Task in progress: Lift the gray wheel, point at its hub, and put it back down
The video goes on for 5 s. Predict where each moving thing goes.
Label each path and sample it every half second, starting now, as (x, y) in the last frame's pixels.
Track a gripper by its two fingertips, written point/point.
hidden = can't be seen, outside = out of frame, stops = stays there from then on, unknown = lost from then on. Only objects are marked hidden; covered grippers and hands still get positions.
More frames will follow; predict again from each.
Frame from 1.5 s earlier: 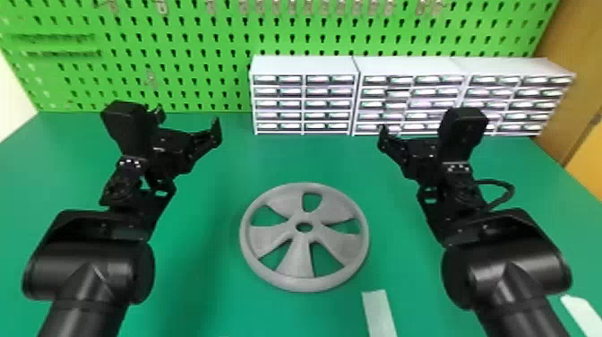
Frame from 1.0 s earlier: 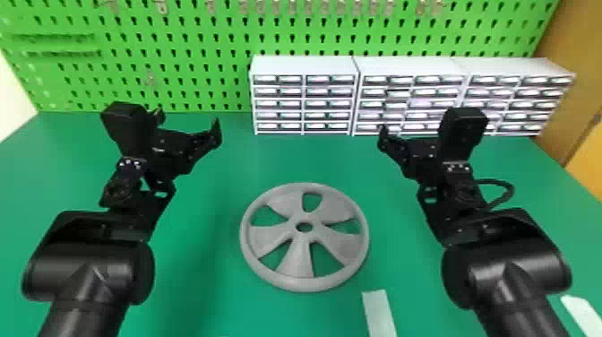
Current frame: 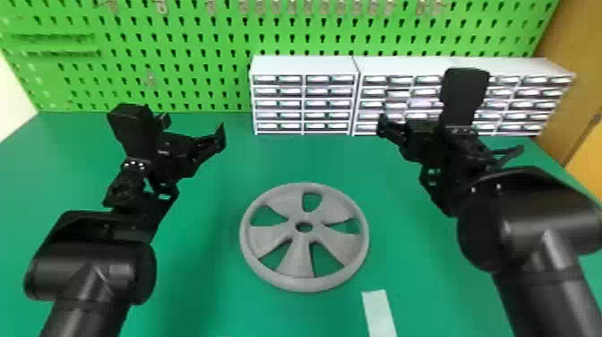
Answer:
gray spoked wheel: (304, 235) (304, 235) (304, 235) (304, 235) (304, 235) (304, 235) (304, 235) (305, 235) (310, 233) (315, 230) (319, 219)
robot's right gripper: (386, 115)/(438, 116) (383, 130)/(435, 131) (367, 163)/(415, 162) (357, 192)/(402, 190) (353, 214)/(397, 211) (355, 224)/(398, 221) (356, 227)/(398, 225) (360, 228)/(388, 226) (371, 225)/(376, 224) (374, 222)/(379, 222) (374, 212)/(378, 211)

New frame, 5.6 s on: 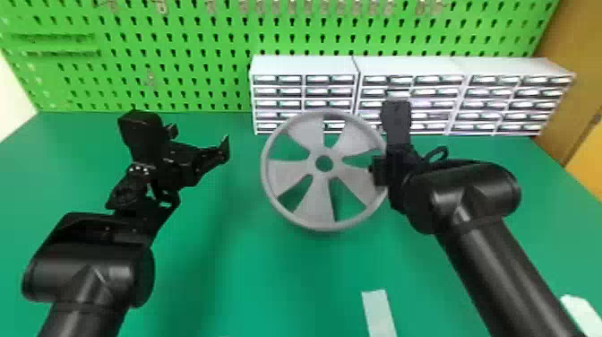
gray spoked wheel: (325, 169) (338, 120) (346, 75) (344, 55) (344, 49) (349, 45) (352, 42) (347, 41) (332, 46) (321, 56) (309, 66)
robot's left gripper: (181, 127)/(229, 137) (182, 130)/(229, 140) (184, 132)/(231, 143) (187, 136)/(232, 147) (186, 137)/(233, 150) (201, 122)/(230, 132) (232, 123)/(232, 123) (243, 117)/(244, 117) (264, 96)/(264, 97) (289, 83)/(290, 83) (310, 77)/(311, 77)
robot's right gripper: (383, 156)/(389, 155) (410, 105)/(416, 105) (420, 58)/(427, 58) (420, 37)/(427, 37) (420, 36)/(426, 35) (433, 28)/(440, 28) (432, 23)/(439, 23) (427, 21)/(434, 20) (410, 21)/(417, 21) (396, 28)/(403, 28) (385, 40)/(391, 39)

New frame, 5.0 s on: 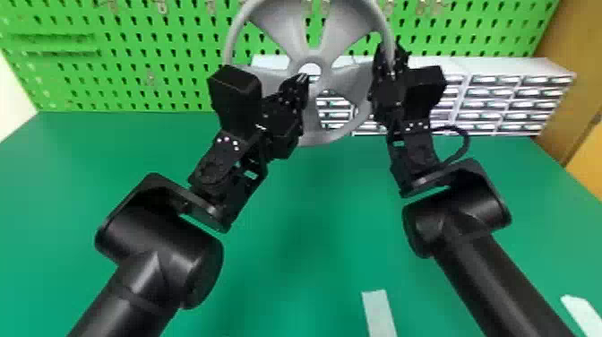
gray spoked wheel: (309, 66) (302, 73) (300, 76) (298, 76) (298, 76) (298, 77) (298, 77) (298, 78) (300, 75) (307, 73) (317, 79)
robot's left gripper: (310, 77)/(311, 77) (318, 81)/(319, 81) (313, 83)/(314, 83) (313, 84)/(314, 84) (315, 84)/(315, 85) (314, 85)/(315, 85) (314, 85)/(315, 85) (314, 86)/(314, 86) (317, 88)/(318, 88) (297, 80)/(298, 80) (224, 83)/(224, 83)
robot's right gripper: (385, 40)/(391, 39) (376, 47)/(383, 46) (375, 49)/(382, 47) (374, 49)/(381, 48) (374, 49)/(381, 48) (374, 49)/(380, 48) (374, 50)/(380, 49) (373, 50)/(380, 49) (374, 49)/(381, 48) (383, 45)/(389, 44) (388, 62)/(395, 61)

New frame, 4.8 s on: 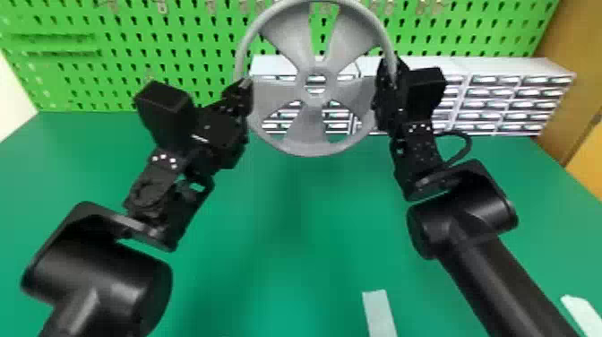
gray spoked wheel: (315, 76) (319, 82) (316, 87) (311, 114) (313, 154) (319, 188) (319, 207) (319, 218) (317, 225) (317, 231) (318, 235)
robot's left gripper: (254, 81)/(255, 82) (169, 71)/(170, 72) (86, 64)/(87, 64) (92, 73)/(93, 74) (100, 77)/(101, 77) (107, 79)/(108, 79) (110, 80)/(111, 80) (112, 81)/(113, 81) (116, 82)/(117, 82) stops
robot's right gripper: (388, 56)/(394, 55) (389, 64)/(396, 63) (385, 67)/(391, 66) (374, 93)/(379, 92) (369, 134)/(374, 134) (373, 171)/(378, 170) (369, 191)/(373, 190) (369, 201)/(374, 200) (366, 206)/(371, 205) (366, 213)/(370, 212) (367, 217)/(371, 216)

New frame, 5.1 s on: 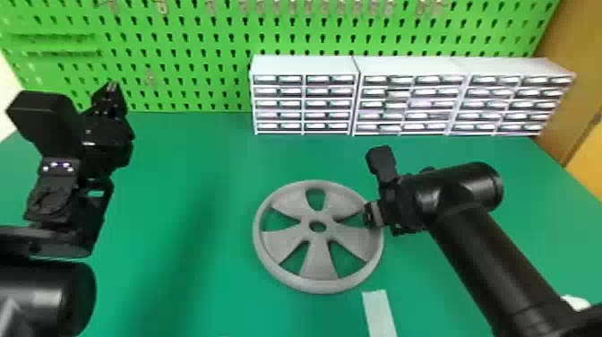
robot's left gripper: (119, 83)/(120, 83) (120, 84)/(121, 84) (120, 85)/(121, 85) (124, 87)/(125, 87) (153, 97)/(154, 97) (182, 100)/(183, 101) (176, 96)/(205, 99) (168, 102)/(220, 108) (167, 101)/(221, 107) (166, 96)/(220, 102) (157, 40)/(216, 48)
robot's right gripper: (367, 218)/(371, 217) (361, 217)/(371, 216) (354, 217)/(381, 213) (359, 194)/(397, 192) (376, 147)/(417, 146) (385, 120)/(431, 120) (380, 114)/(434, 115) (374, 119)/(429, 119) (374, 120)/(430, 120) (377, 112)/(434, 111) (394, 55)/(456, 53)

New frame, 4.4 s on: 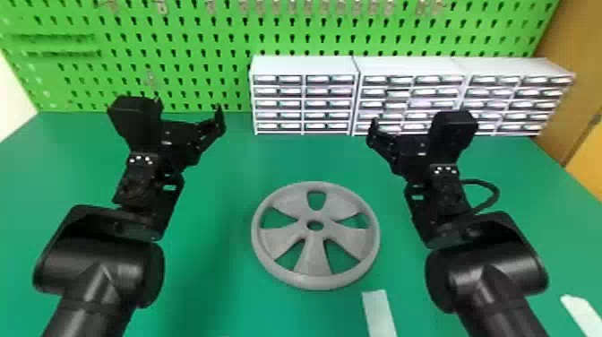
robot's left gripper: (166, 99)/(220, 105) (160, 58)/(217, 65) outside outside outside outside outside outside outside outside outside
robot's right gripper: (377, 116)/(433, 114) (390, 71)/(450, 69) outside outside outside outside outside outside outside outside outside

